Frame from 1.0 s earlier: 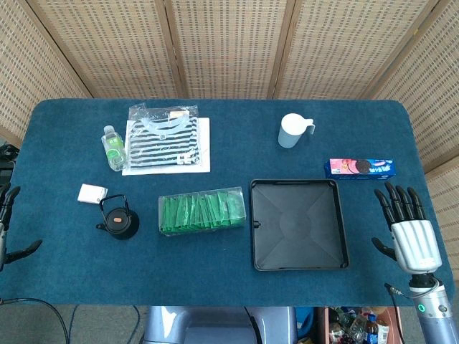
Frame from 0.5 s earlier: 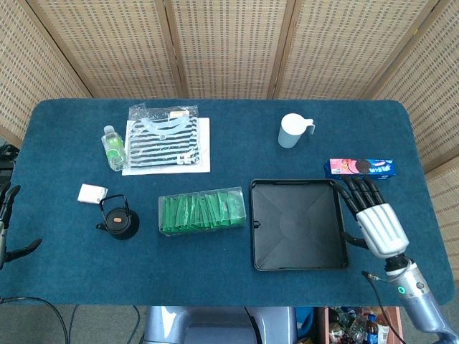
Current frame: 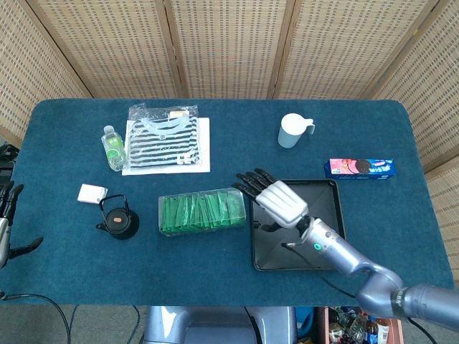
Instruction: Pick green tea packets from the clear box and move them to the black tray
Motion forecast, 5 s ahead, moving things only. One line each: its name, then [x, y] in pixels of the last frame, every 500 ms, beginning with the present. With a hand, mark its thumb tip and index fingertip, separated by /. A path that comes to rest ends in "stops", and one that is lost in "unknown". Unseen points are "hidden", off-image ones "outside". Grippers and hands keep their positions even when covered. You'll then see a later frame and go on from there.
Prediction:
clear plastic box lid: [202, 209] [202, 209] [202, 207] [200, 203] [193, 184] [196, 175] stops
right robot hand: [260, 227]/[232, 185] [227, 228]/[194, 189] [220, 223]/[193, 190] [213, 214]/[196, 193] [202, 183]/[187, 161] [200, 171]/[186, 143] [190, 192]/[172, 170] [182, 210]/[165, 192] [182, 214]/[164, 195] [184, 216]/[165, 197] [190, 216]/[173, 196]

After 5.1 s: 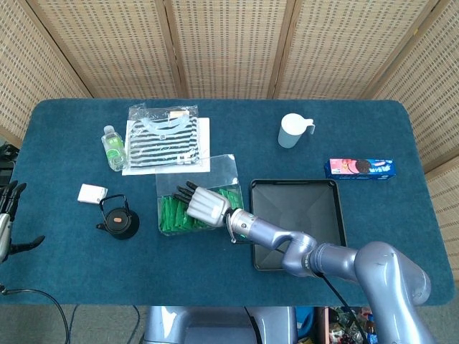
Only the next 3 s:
small bunch of green tea packets: [199, 212] [198, 213] [195, 214] [194, 209] [228, 194] [279, 201] [301, 214]
left robot hand: [44, 236]/[26, 183] [44, 236]/[25, 183] [44, 236]/[24, 183] [44, 236]/[24, 183] [46, 238]/[27, 184] [49, 241]/[32, 187] [52, 244]/[37, 190]
right robot hand: [191, 216]/[174, 196] [191, 213]/[174, 195] [186, 209]/[167, 193] [189, 201]/[182, 196] [227, 188]/[222, 181] [286, 200]/[279, 193] [311, 213]/[304, 205]

